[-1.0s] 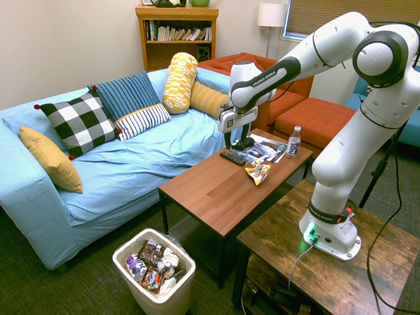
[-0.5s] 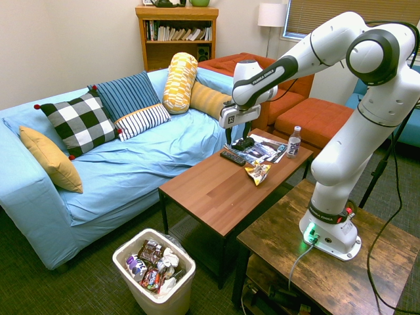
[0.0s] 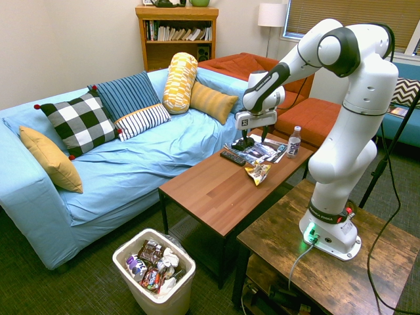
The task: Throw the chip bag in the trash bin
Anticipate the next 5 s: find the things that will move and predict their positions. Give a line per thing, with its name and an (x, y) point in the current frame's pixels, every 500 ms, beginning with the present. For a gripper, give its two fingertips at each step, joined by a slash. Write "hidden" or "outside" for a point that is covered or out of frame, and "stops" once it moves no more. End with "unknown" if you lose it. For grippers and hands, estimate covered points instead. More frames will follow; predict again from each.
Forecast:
yellow chip bag: (258, 173) (258, 173) (258, 173) (256, 172) (255, 171) (252, 170) (247, 157) (216, 152) (179, 162) (153, 203) (149, 225)
robot gripper: (246, 146)/(262, 142) (251, 158)/(267, 155) (253, 168)/(268, 164) (251, 172)/(265, 167) (250, 171)/(261, 168) (250, 168)/(255, 167) (245, 156)/(249, 156) (215, 151)/(219, 151) (178, 161)/(182, 160) (151, 202)/(155, 199) (146, 225)/(151, 221)

